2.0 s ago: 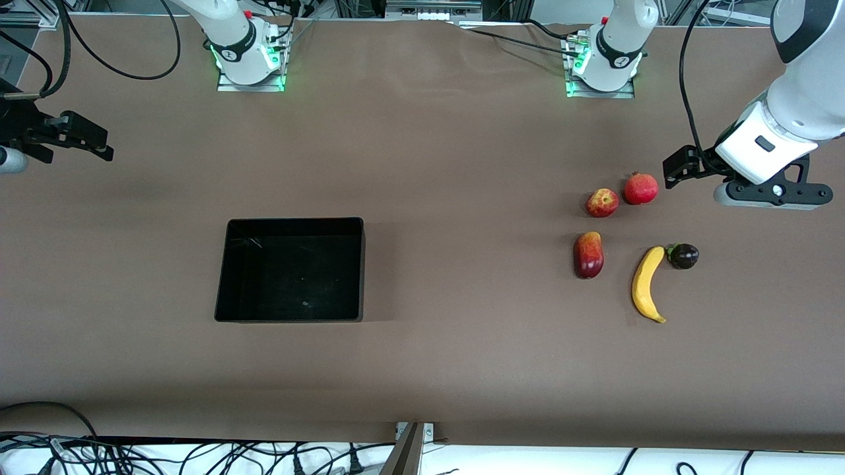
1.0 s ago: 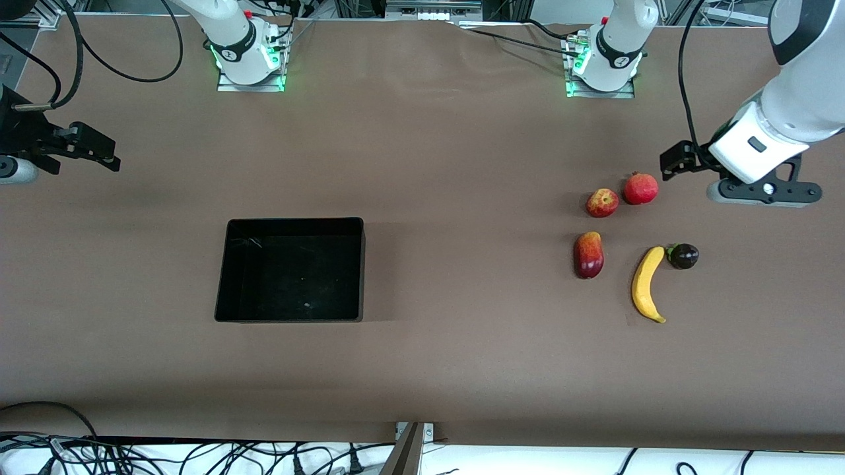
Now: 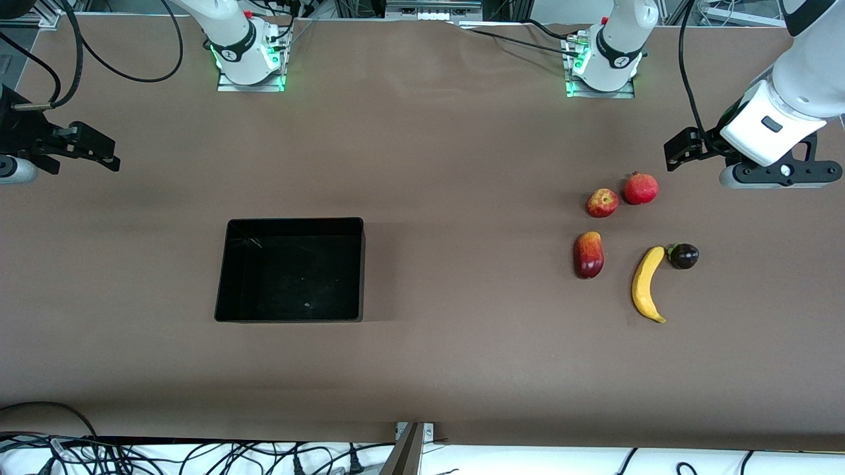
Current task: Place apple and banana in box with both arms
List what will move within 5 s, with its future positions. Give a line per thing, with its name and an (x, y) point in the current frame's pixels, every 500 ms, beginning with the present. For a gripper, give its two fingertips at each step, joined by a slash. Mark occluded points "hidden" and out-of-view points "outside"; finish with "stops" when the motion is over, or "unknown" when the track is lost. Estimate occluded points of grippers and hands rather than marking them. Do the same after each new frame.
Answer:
robot's right gripper: (61, 169)/(116, 166) (60, 168)/(116, 166) (61, 168)/(116, 166) (61, 168)/(116, 166) (61, 168)/(116, 165) (85, 182)/(137, 180) (159, 231)/(199, 229) (185, 235)/(221, 235) (199, 232)/(234, 233) (210, 243)/(239, 244) (228, 245)/(231, 245)

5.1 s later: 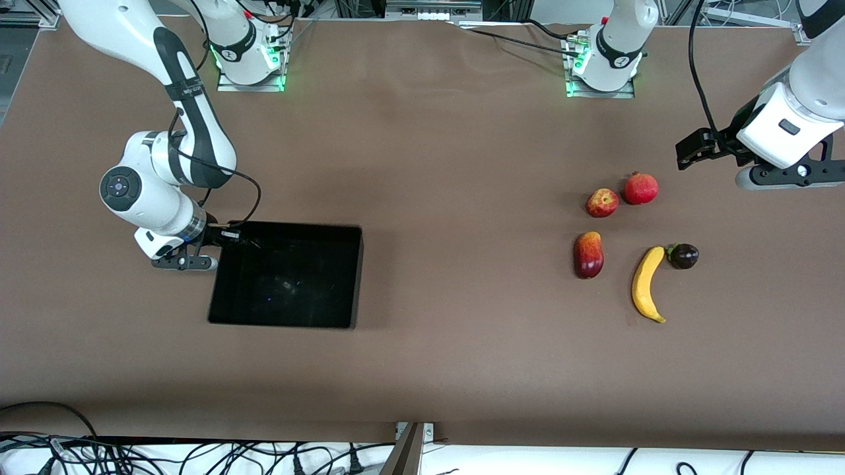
black box: (285, 274) (301, 277) (352, 276) (419, 254) (458, 232) stops
robot's left gripper: (681, 165)/(735, 161) (689, 165)/(742, 161) (689, 164)/(742, 160) (691, 164)/(744, 159) (691, 152)/(743, 149) (648, 194)/(690, 196) (608, 205)/(643, 208) (588, 204)/(621, 207) (582, 203)/(614, 206) (586, 205)/(613, 207) (569, 201)/(600, 204)
robot's right gripper: (228, 246)/(230, 246) (235, 246)/(237, 246) (284, 240)/(286, 240) (353, 221)/(355, 221) (386, 212)/(388, 212) (381, 220)/(396, 218) (294, 235)/(335, 236) (172, 204)/(216, 205) (128, 184)/(175, 186) (112, 169)/(160, 171) (113, 169)/(162, 170)

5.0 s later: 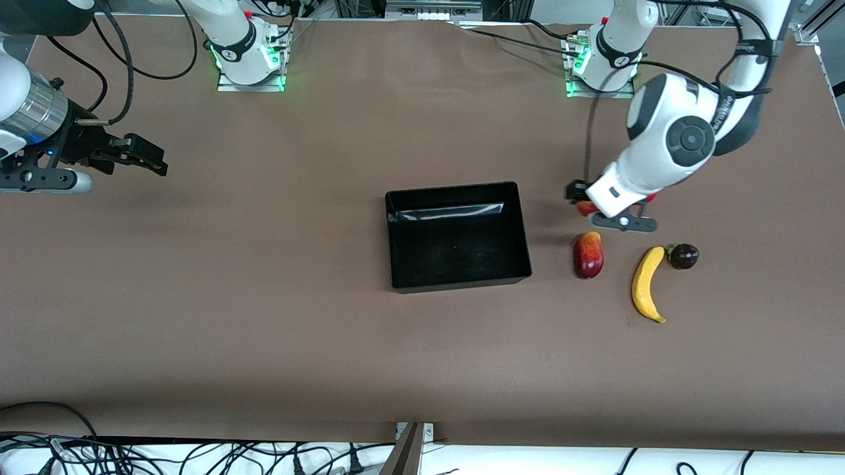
red-yellow apple: (591, 203) (502, 229) (489, 228) (480, 227) stops
yellow banana: (646, 284) (646, 284) (646, 284) (646, 284) (646, 284) (646, 284) (646, 284) (646, 284) (646, 284) (646, 284) (605, 273)
robot's left gripper: (571, 201)/(602, 204) (483, 227)/(511, 228) (460, 225)/(485, 225) (464, 228)/(495, 228) (542, 224)/(582, 223) (626, 238)/(666, 245) (645, 243)/(685, 253) (642, 264)/(677, 275) (629, 269)/(651, 279) (635, 271)/(647, 277) (610, 262)/(622, 268)

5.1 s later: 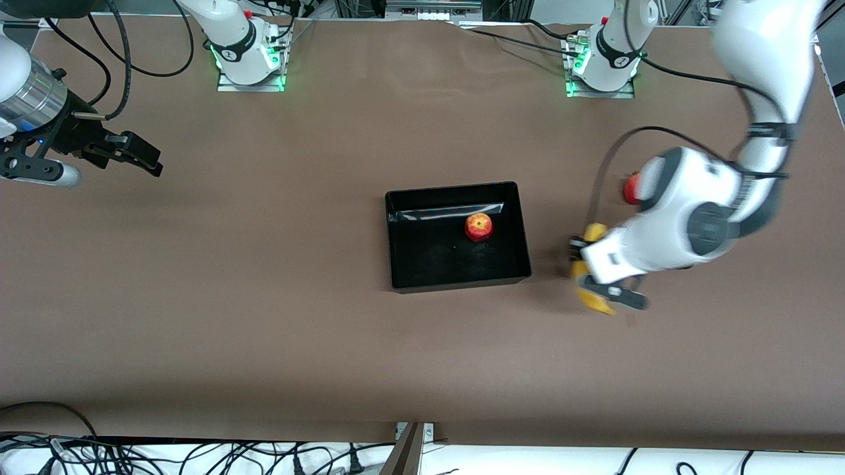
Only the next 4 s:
yellow banana: (590, 269) (481, 248) (457, 244) (443, 244) stops
robot's left gripper: (579, 258)/(592, 263) (464, 240)/(477, 242) (419, 233)/(432, 235) (428, 238)/(442, 240) (447, 248)/(483, 249) (559, 241)/(603, 240) (663, 203)/(716, 199) (740, 195)/(797, 191) (732, 169)/(788, 166)

